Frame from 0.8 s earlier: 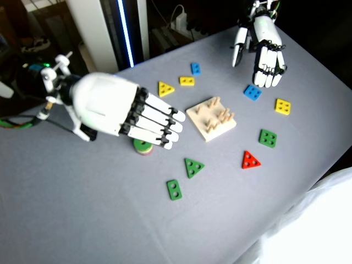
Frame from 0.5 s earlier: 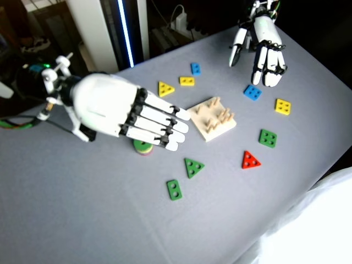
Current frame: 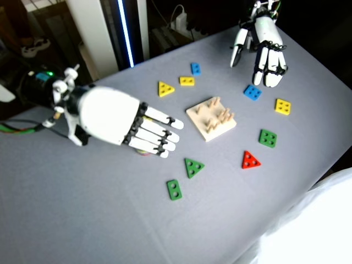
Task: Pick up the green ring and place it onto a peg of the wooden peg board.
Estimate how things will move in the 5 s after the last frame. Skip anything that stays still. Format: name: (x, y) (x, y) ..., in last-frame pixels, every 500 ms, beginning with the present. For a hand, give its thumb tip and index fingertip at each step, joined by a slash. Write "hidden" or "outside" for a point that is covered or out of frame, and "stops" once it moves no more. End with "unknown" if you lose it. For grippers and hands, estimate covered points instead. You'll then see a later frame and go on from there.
left robot hand: (135, 124)/(181, 126) (134, 135)/(174, 140) (133, 142)/(164, 148) (134, 143)/(156, 147) (150, 132)/(169, 134) (182, 110)/(201, 110) (191, 104)/(210, 102) stops

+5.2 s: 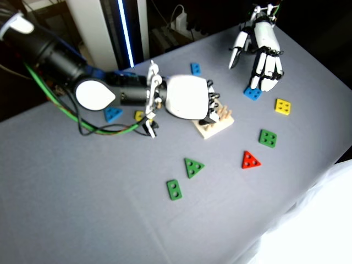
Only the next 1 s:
left robot hand: (193, 106)/(211, 102) (189, 104)/(216, 99) (186, 97)/(219, 91)

